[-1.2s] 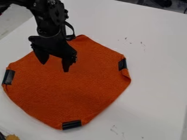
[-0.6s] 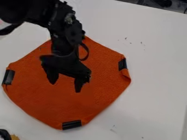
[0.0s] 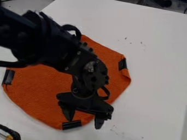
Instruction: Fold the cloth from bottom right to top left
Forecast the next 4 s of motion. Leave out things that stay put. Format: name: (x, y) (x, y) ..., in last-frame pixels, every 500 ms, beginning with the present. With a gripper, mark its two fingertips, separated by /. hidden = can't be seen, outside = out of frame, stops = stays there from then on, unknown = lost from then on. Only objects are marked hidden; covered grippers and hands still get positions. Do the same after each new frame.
orange cloth: (67, 81) (67, 81) (67, 81) (66, 78) (67, 71) (68, 67) (67, 66) stops
black robot gripper: (70, 121)/(98, 129) (67, 123)/(91, 129) (67, 122)/(86, 126) (75, 109)/(85, 111) (79, 83)/(83, 85) (75, 66)/(79, 67) (75, 58)/(79, 60) (75, 51)/(79, 52) (69, 45)/(83, 48)

